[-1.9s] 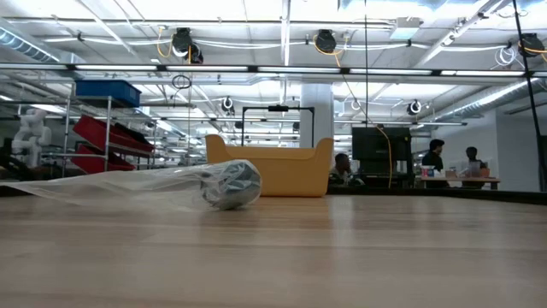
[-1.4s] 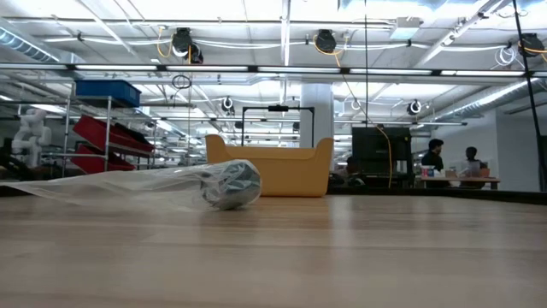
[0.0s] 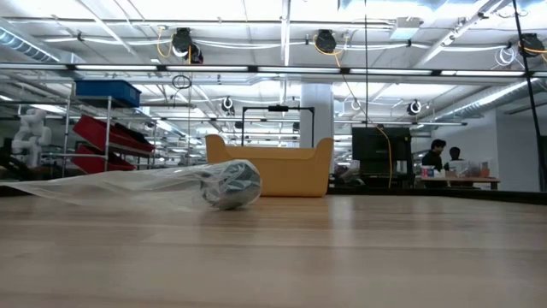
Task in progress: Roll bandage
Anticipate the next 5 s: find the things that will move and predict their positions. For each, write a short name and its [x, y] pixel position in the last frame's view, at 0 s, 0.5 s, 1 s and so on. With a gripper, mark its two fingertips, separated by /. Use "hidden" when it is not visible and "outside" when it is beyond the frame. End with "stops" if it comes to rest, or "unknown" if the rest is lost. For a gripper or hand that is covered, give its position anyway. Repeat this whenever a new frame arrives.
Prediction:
clear plastic zipper bag: [141, 185] [141, 185] [141, 185] [141, 185] [141, 185] [141, 185] [141, 185] [142, 185] [155, 187] [173, 187] [202, 188]
dark green bandage roll: [230, 186] [230, 186] [230, 186] [230, 186] [230, 186] [230, 186] [230, 186] [231, 186] [240, 186] [256, 187] [276, 188]
left gripper: outside outside outside outside outside outside [81, 122]/[101, 111] [40, 158]/[66, 139] [67, 183]/[91, 162] [78, 172]/[102, 153] [97, 188]/[119, 168]

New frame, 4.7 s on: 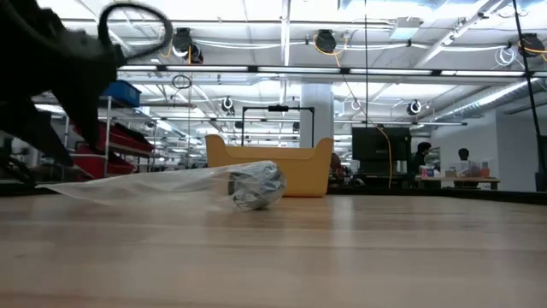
clear plastic zipper bag: [174, 187] [220, 188] [266, 189] [284, 190] [289, 187] [297, 181] [308, 167] [328, 117] [347, 67] [351, 81] [354, 95]
dark green bandage roll: [256, 187] [289, 189] [316, 188] [327, 188] [332, 188] [339, 188] [347, 182] [359, 149] [372, 115] [375, 140] [379, 165]
left gripper: [70, 165]/[95, 147] [115, 204]/[136, 182] [177, 162]/[196, 139] [190, 163]/[210, 139] [195, 176]/[213, 155] [217, 176]/[228, 165] [235, 176]/[240, 173] outside outside outside [296, 17]/[305, 12]

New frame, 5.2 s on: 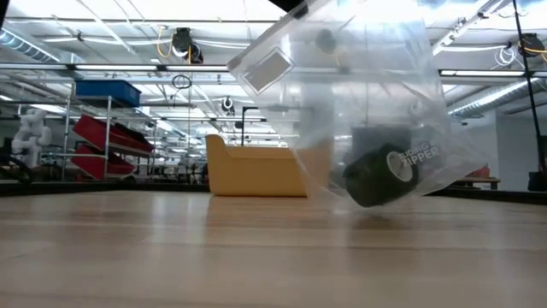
clear plastic zipper bag: [356, 101] [362, 92] [358, 91] [343, 90] [305, 76] [304, 55] [286, 37] [267, 17] [297, 13] [341, 13] [337, 6]
dark green bandage roll: [380, 175] [386, 165] [378, 164] [353, 159] [313, 131] [314, 107] [293, 82] [260, 51] [297, 54] [351, 50] [344, 32]
left gripper: [296, 17]/[305, 12] [299, 3]/[308, 2] [301, 3]/[308, 1] [301, 3]/[308, 1] outside outside outside outside outside outside outside

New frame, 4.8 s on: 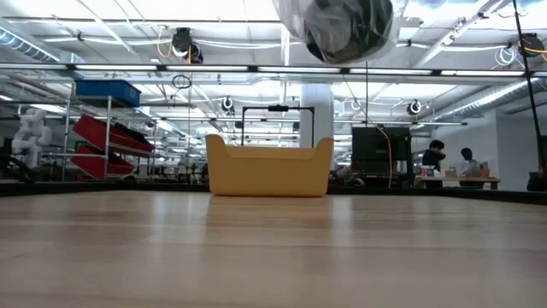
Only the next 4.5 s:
clear plastic zipper bag: [338, 3] [335, 10] [331, 16] [408, 16] [417, 15] [415, 18] [396, 22] [364, 23] [351, 22] [338, 21]
dark green bandage roll: [348, 25] [339, 42] [329, 59] [424, 54] [434, 53] [428, 59] [407, 67] [372, 73] [359, 73] [347, 73]

